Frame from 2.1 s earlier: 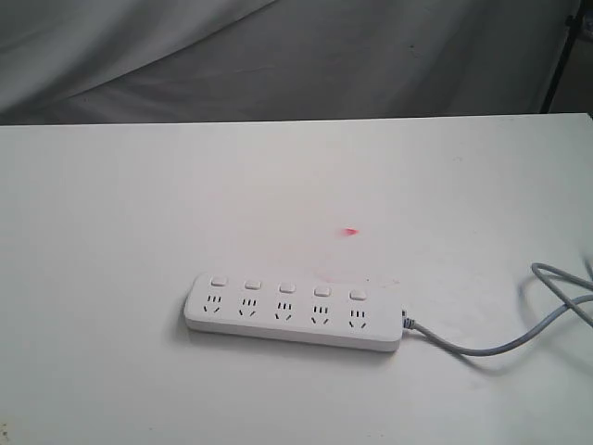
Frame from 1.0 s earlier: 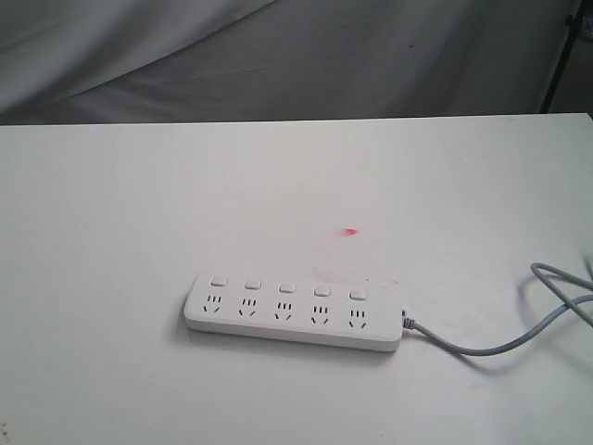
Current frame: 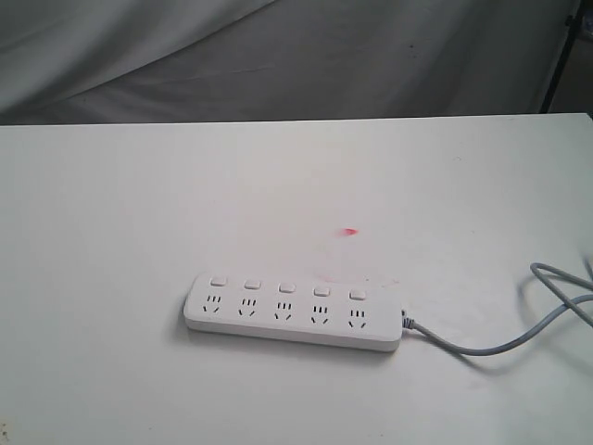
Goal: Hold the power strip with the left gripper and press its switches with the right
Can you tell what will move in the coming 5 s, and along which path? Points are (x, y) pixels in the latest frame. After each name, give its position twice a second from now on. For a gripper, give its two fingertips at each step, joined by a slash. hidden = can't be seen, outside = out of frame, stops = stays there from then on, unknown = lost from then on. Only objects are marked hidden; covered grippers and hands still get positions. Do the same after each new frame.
left gripper: outside outside outside outside outside outside outside outside (73, 222)/(74, 291) (88, 234)/(90, 297) (134, 234)/(135, 308)

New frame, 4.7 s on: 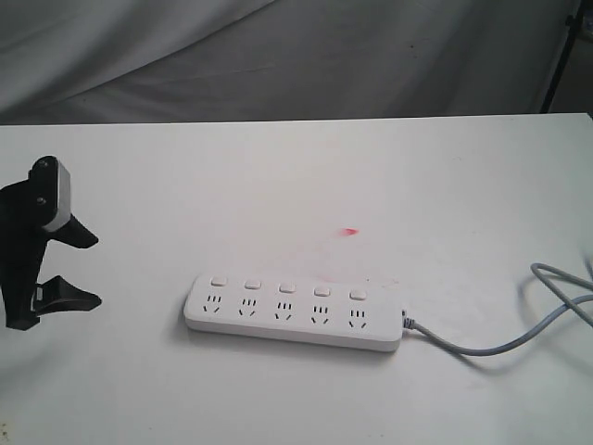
left gripper: (97, 241)/(100, 301) (158, 230)/(158, 312) (190, 248)/(182, 331) (209, 251)/(196, 334) (219, 255)/(204, 337) (223, 261)/(207, 341) (222, 262)/(208, 341) (221, 272)/(209, 337) stops

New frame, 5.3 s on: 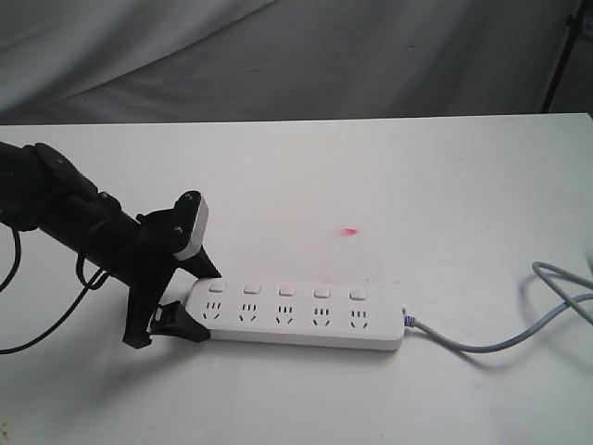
right gripper: outside outside outside outside outside outside (368, 84)/(372, 95) (286, 181)/(290, 190) (253, 207)/(258, 215) (230, 239)/(234, 246) (215, 265)/(219, 271)

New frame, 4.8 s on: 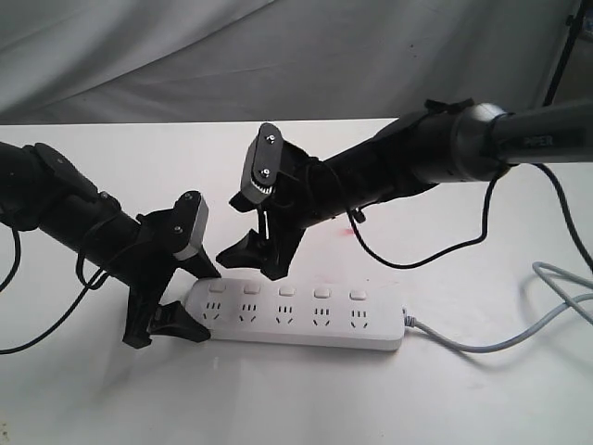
right gripper: (217, 258)/(221, 264) (212, 275)/(216, 281) (205, 271)/(208, 276) (202, 273)/(206, 279) (206, 277)/(211, 282) (207, 278)/(212, 284) (206, 279)/(211, 284) (205, 279)/(209, 284) (205, 280)/(209, 286) (202, 277)/(206, 282) (199, 274)/(204, 280)

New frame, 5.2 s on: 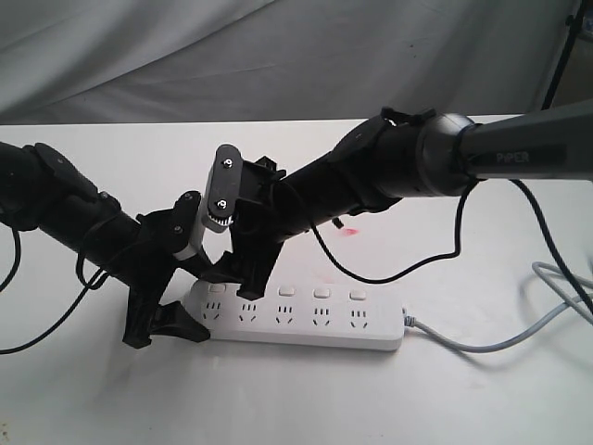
right gripper: (199, 274)/(204, 280) (226, 267)/(231, 273) (235, 276)/(239, 282) (236, 280)/(241, 286) (237, 282)/(241, 288) (237, 284)/(242, 289) (237, 280)/(241, 285) (238, 268)/(243, 274) (266, 271)/(271, 276) (272, 278)/(276, 283) (271, 281)/(275, 287)

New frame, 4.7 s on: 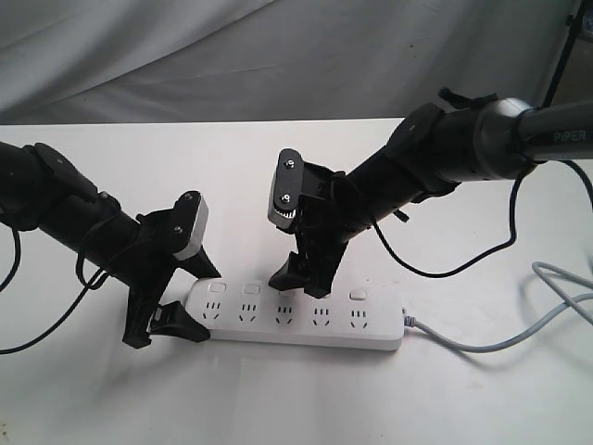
right gripper: (269, 282)/(273, 287) (272, 281)/(277, 287) (273, 282)/(278, 287) (274, 283)/(279, 289) (276, 283)/(281, 289) (282, 279)/(286, 285) (293, 268)/(297, 274) (304, 257)/(309, 262) (307, 270)/(311, 275) (308, 279)/(312, 285) (307, 282)/(312, 288)

